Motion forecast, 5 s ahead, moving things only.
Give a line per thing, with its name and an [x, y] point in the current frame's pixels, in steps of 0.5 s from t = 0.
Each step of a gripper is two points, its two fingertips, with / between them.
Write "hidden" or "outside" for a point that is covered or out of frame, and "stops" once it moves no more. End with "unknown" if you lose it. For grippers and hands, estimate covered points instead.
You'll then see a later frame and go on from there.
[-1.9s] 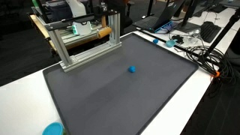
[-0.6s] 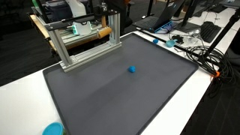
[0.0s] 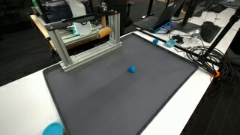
gripper: outside outside [95, 4]/[108, 3] [94, 8]/[107, 6] [93, 6]/[107, 6] [95, 6]/[108, 6] [98, 10]/[109, 9] [98, 11]/[107, 9] stops

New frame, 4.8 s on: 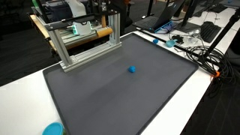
wooden hand roller: [104, 28] [111, 29] [118, 30] [124, 31] [124, 31] [124, 32] [129, 42] [134, 53] [136, 56] [133, 58] [133, 59]
gripper: [99, 10]/[107, 9] [99, 10]/[106, 9] [112, 1]/[120, 0] [119, 6]/[127, 6] [119, 6]/[127, 6] [119, 7]/[127, 7] [126, 21]/[133, 20] [132, 33]/[140, 32] [134, 38]/[141, 37] [130, 41]/[137, 40] [131, 41]/[138, 40]

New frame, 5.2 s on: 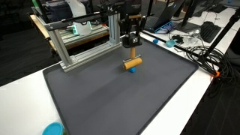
wooden hand roller: [133, 59] [132, 60] [133, 62] stops
gripper: [130, 41]/[137, 40] [129, 43]/[136, 42] [129, 45]/[137, 43] [130, 46]/[137, 45] stops

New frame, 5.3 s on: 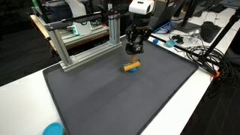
wooden hand roller: [132, 63] [134, 64] [135, 65] [135, 66] [134, 66] [134, 67] [134, 68] [134, 70] [134, 72] [132, 70] [129, 67]
blue play dough: [132, 69] [133, 71] [134, 72] [135, 72] [134, 73] [134, 73] [134, 74] [135, 75] [134, 75] [133, 74] [131, 72]
gripper: [132, 49]/[139, 48] [134, 49]/[141, 49] [134, 50]/[142, 49] [134, 50]/[142, 50] [132, 52]/[140, 50] [133, 52]/[140, 51] [133, 52]/[141, 52] [133, 54]/[141, 54] [133, 56]/[141, 56] [132, 53]/[139, 52] [126, 50]/[133, 48]

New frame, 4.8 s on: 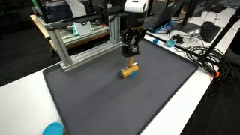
wooden hand roller: [130, 67] [127, 65] [122, 66] [124, 65] [126, 62] [127, 54] [129, 49] [127, 50] [129, 51] [123, 49] [123, 49]
blue play dough: [132, 73] [129, 70] [124, 71] stops
gripper: [128, 51]/[135, 49] [123, 49]/[131, 47] [118, 49]/[126, 48] [120, 48]/[128, 47] [122, 47]/[129, 45] [125, 34]/[132, 33] [130, 28]/[135, 26] [129, 31]/[131, 30] [132, 32]/[133, 31] [125, 28]/[123, 26] [127, 28]/[123, 26]

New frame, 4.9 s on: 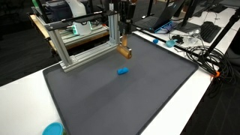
wooden hand roller: [124, 48] [119, 53] [120, 57] [121, 60] [122, 62] [121, 64] [118, 64] [122, 60] [124, 58] [125, 62] [125, 63]
gripper: [127, 28]/[123, 26] [123, 33]/[120, 32] [123, 38]/[121, 36] [124, 41]/[121, 39] [125, 44]/[122, 41] [127, 46]/[123, 43] [125, 49]/[121, 45] [127, 35]/[123, 32] [129, 40]/[124, 37] [129, 45]/[124, 40] [129, 48]/[124, 44]

